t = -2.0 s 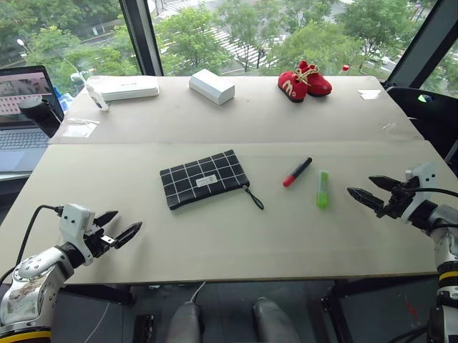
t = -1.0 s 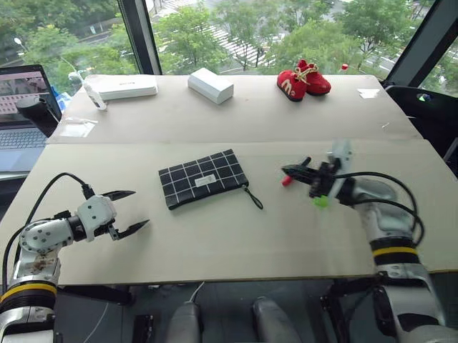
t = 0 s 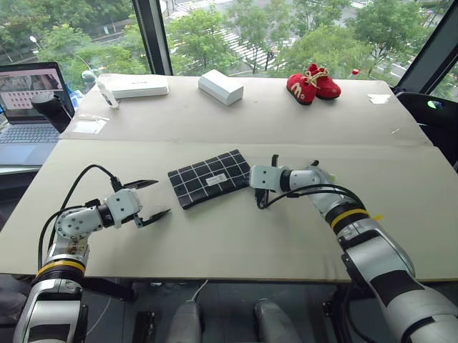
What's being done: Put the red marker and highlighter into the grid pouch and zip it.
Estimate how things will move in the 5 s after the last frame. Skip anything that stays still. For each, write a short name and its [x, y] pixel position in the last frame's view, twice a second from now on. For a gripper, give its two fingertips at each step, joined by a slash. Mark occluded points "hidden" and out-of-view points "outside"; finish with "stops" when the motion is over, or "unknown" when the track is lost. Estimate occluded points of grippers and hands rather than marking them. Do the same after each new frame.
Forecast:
black grid pouch: [214, 179] [214, 179] [214, 179] [214, 179] [215, 177] [221, 177] [217, 174] [217, 174] [218, 174] [221, 173] [225, 173]
left gripper: [158, 181]/[171, 209] [180, 174]/[193, 203] [195, 174]/[204, 203] [197, 177]/[206, 205] [208, 191]/[210, 193] [215, 191]/[216, 194] [212, 185]/[213, 188] [212, 185]/[213, 188] [214, 185]/[214, 187] [215, 183]/[216, 186] [218, 183]/[219, 186]
right gripper: [237, 177]/[236, 179] [238, 177]/[238, 179] [238, 177]/[238, 179] [238, 176]/[238, 178] [240, 176]/[239, 178] [252, 145]/[243, 159] [278, 166]/[263, 179] [272, 167]/[257, 177] [262, 175]/[252, 182] [242, 183]/[240, 186] [219, 197]/[216, 199]

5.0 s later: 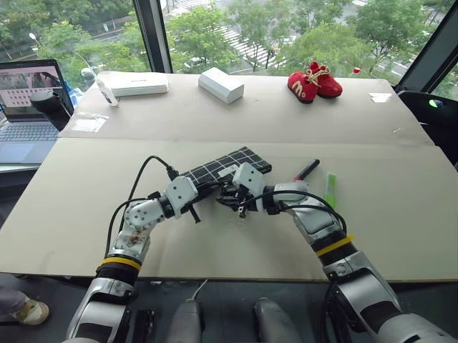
green highlighter: [330, 191] [333, 192] [333, 193] [334, 192] [334, 192] [309, 175] [283, 176] [285, 179] [287, 174] [275, 180] [239, 187]
left gripper: [218, 183]/[219, 186] [220, 184]/[221, 187] [222, 186]/[223, 189] [221, 186]/[222, 189] [221, 186]/[221, 189] [219, 184]/[220, 187] [219, 183]/[220, 186] [221, 182]/[222, 185] [223, 182]/[223, 185] [226, 189]/[227, 192] [225, 192]/[226, 195]
right gripper: [219, 197]/[216, 199] [277, 185]/[267, 196] [331, 182]/[315, 191] [337, 186]/[322, 192] [335, 191]/[326, 193] [309, 170]/[301, 178] [283, 169]/[278, 182] [285, 173]/[281, 185] [288, 167]/[283, 180] [267, 171]/[265, 184] [237, 180]/[235, 194]

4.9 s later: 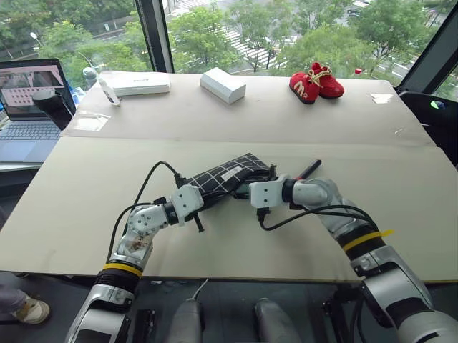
black grid pouch: [230, 179] [227, 179] [224, 179] [223, 179] [224, 179] [224, 179] [223, 178] [221, 177] [223, 178] [227, 179] [230, 180]
red and black marker: [306, 174] [307, 174] [305, 174] [305, 174] [305, 174] [303, 172] [301, 162] [292, 165] hidden hidden hidden
left gripper: [226, 192]/[227, 195] [221, 190]/[221, 193] [217, 189]/[217, 192] [215, 189]/[216, 192] [217, 189]/[217, 192] [217, 189]/[218, 191] [216, 188]/[216, 191] [215, 186]/[216, 189] [216, 185]/[217, 188] [220, 186]/[221, 189] [223, 186]/[224, 189]
right gripper: [235, 184]/[233, 194] [244, 164]/[243, 190] [293, 138]/[278, 158] [325, 145]/[302, 147] [310, 165]/[290, 166] [301, 169]/[291, 170] [301, 167]/[293, 170] [294, 162]/[289, 170] [280, 165]/[277, 173] [260, 167]/[257, 175] [238, 170]/[237, 179]

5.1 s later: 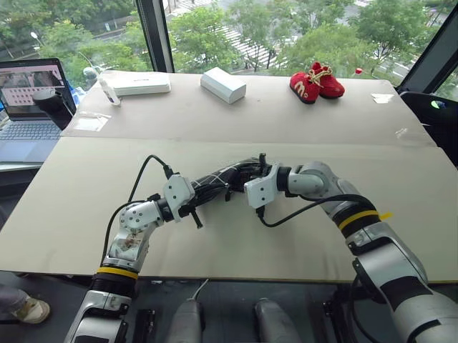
right gripper: [233, 171]/[232, 180] [279, 163]/[271, 181] [269, 186]/[260, 206] [233, 184]/[218, 200] [230, 191]/[228, 195] [242, 188]/[239, 190] [245, 190]/[235, 198] [253, 183]/[243, 191] [273, 180]/[267, 185] [293, 178]/[291, 179] [319, 181]/[306, 188]

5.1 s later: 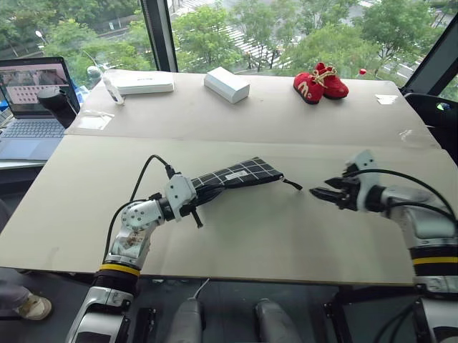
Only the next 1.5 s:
black grid pouch: [235, 179] [258, 190] [260, 197] [258, 197]
left gripper: [223, 186]/[224, 189] [243, 190]/[243, 197] [237, 184]/[242, 207] [191, 174]/[207, 184]
right gripper: [324, 182]/[309, 190] [345, 209]/[335, 223] [341, 214]/[330, 226] [346, 202]/[335, 212]

